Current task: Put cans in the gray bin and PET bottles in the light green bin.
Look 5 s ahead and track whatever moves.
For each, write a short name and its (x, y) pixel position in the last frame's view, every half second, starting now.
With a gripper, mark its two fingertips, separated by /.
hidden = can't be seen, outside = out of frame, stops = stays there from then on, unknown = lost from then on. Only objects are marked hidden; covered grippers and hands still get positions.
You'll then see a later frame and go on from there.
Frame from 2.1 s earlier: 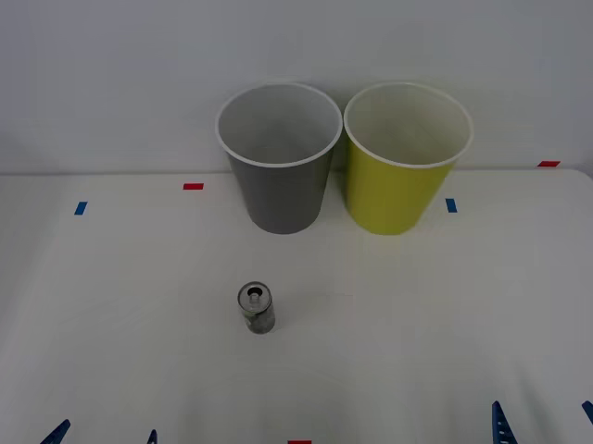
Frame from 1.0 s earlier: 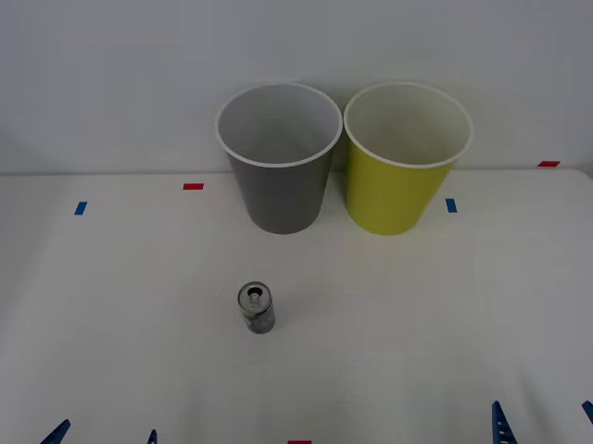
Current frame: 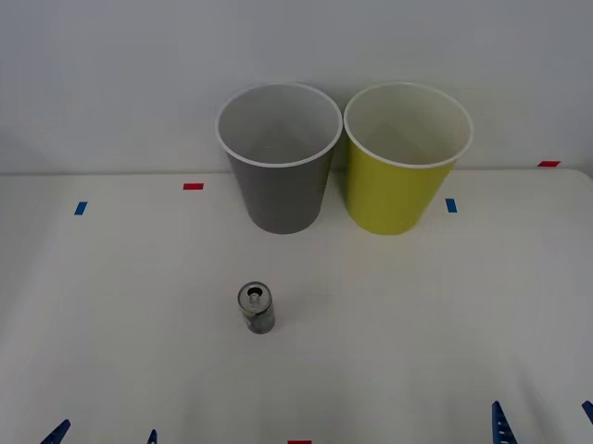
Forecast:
robot's left gripper: (150, 435)/(70, 425) (150, 435)/(70, 425) (150, 435)/(70, 425) (150, 438)/(72, 424) (180, 426)/(115, 391) (208, 397)/(151, 360) (235, 370)/(184, 331) (267, 350)/(220, 311) (278, 329)/(231, 293) (291, 319)/(245, 285) (284, 306)/(255, 284)

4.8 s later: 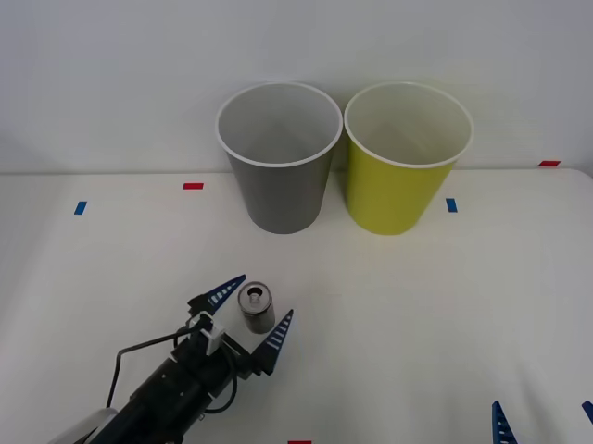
aluminum drink can: (257, 308) (258, 304) (260, 301) (255, 291) (224, 254) (192, 201) (180, 137) (196, 86) (240, 61) (266, 60) (287, 62)
robot's left gripper: (290, 313)/(246, 280) (276, 297)/(267, 291) (276, 295)/(275, 294) (272, 279)/(270, 278) (241, 242)/(239, 241) (204, 198)/(202, 197) (198, 127)/(196, 125) (212, 75)/(210, 74) (254, 46)/(252, 45) (288, 49)/(286, 48) (299, 50)/(297, 50)

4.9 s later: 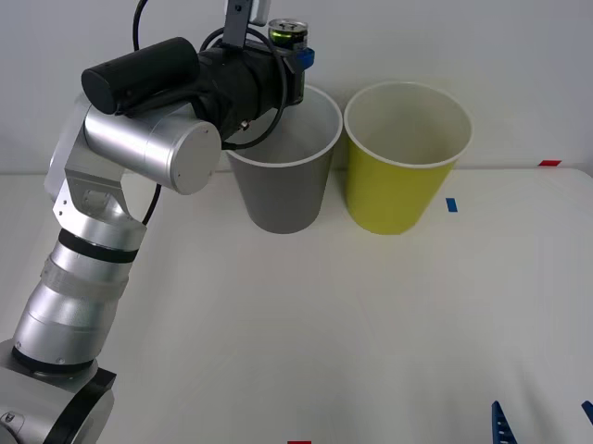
aluminum drink can: (287, 62) (284, 62) (284, 86) hidden hidden hidden hidden hidden hidden hidden hidden
robot's left gripper: (299, 50)/(297, 50) (296, 49)/(294, 48) (300, 43)/(283, 38) (309, 53)/(246, 37) (262, 113)/(197, 89) (227, 207)/(162, 181) (213, 239)/(146, 218) (204, 288)/(138, 267) (192, 340)/(121, 322) (182, 396)/(110, 379) (162, 423)/(85, 410)

